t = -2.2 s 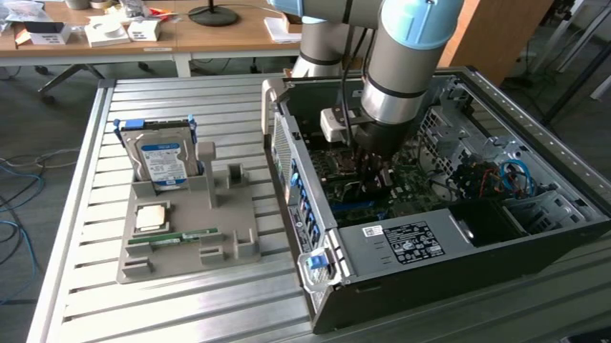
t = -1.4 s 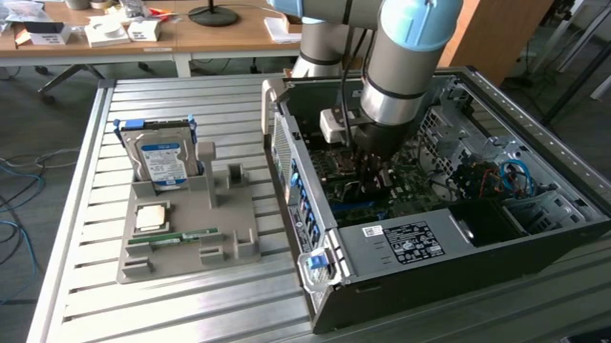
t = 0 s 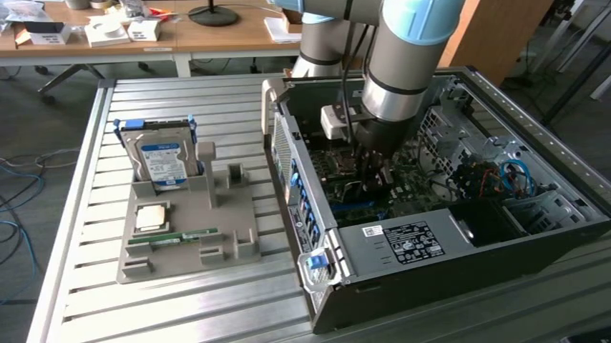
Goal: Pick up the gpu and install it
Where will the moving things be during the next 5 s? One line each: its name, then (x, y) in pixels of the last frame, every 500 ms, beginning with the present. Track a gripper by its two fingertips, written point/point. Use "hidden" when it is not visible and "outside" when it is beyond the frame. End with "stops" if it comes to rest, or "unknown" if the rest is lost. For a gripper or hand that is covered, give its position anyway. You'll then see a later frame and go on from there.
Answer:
black robot gripper: (365, 182)/(368, 191) (365, 174)/(370, 184) (367, 168)/(371, 177) (368, 163)/(373, 171) (370, 158)/(374, 167) (371, 154)/(375, 162) (372, 149)/(376, 157) (372, 145)/(377, 153) stops

